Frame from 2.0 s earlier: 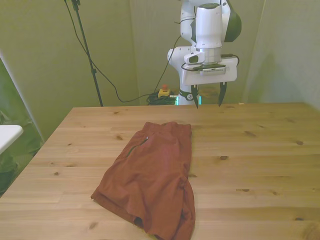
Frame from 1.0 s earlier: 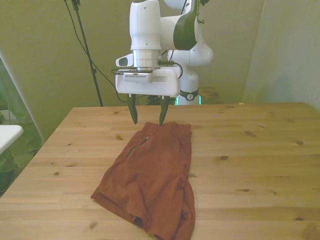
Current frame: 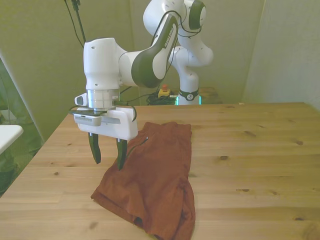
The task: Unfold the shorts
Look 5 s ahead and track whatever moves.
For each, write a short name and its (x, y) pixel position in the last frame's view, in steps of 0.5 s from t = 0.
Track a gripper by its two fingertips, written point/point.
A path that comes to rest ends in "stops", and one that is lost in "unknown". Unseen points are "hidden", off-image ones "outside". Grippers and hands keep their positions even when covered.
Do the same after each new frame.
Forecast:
rust-brown shorts: (153, 179) (153, 179) (153, 179) (153, 179) (153, 179) (154, 179) (154, 180) (159, 181) (174, 183) (177, 186) (177, 187)
gripper: (100, 161)/(119, 167) (102, 173)/(122, 180) (106, 177)/(126, 184) (109, 181)/(122, 185) (115, 183)/(119, 184) (120, 175)/(120, 175) (159, 144)/(159, 144) (206, 140)/(206, 140) (255, 150)/(255, 150) (259, 175)/(259, 175) (251, 182)/(261, 182)

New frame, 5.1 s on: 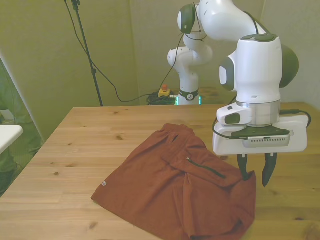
rust-brown shorts: (177, 187) (177, 187) (177, 187) (177, 187) (177, 187) (177, 187) (177, 187) (177, 187) (177, 187) (179, 187) (183, 184)
gripper: (248, 183)/(261, 183) (248, 172)/(279, 171) (174, 140)/(207, 140) (152, 129)/(177, 128) (144, 141)/(168, 138) (149, 155)/(172, 151) (157, 158)/(180, 152) (163, 159)/(182, 155) (168, 158)/(179, 155) (179, 148)/(179, 148) (231, 120)/(231, 120)

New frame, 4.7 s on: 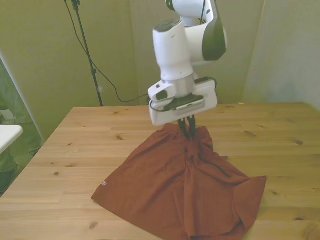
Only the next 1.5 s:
rust-brown shorts: (179, 186) (186, 183) (193, 179) (199, 176)
gripper: (195, 135)/(196, 135) (242, 123)/(242, 123) (243, 130)/(243, 130) (240, 129)/(240, 129)

